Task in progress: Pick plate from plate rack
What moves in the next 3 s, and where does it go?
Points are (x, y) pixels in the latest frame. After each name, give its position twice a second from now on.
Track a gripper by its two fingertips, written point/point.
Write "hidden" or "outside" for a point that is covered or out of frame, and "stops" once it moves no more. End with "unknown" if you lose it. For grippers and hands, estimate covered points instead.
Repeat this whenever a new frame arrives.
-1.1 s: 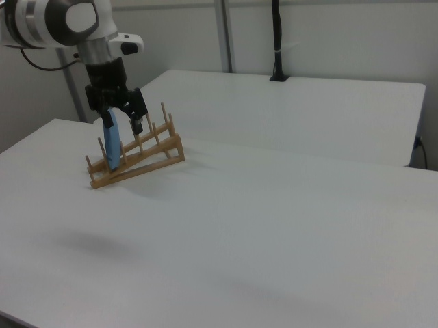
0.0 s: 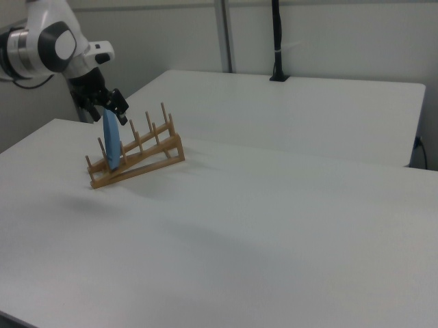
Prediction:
blue plate: (112, 139) (112, 139) (112, 135) (113, 116) (120, 117) (127, 159) (124, 219)
gripper: (123, 123)/(99, 120) (121, 134)/(105, 133) (117, 133)/(111, 133) (119, 126)/(118, 126) (126, 105)/(125, 105) (153, 152)/(150, 152) (158, 214)/(156, 214)

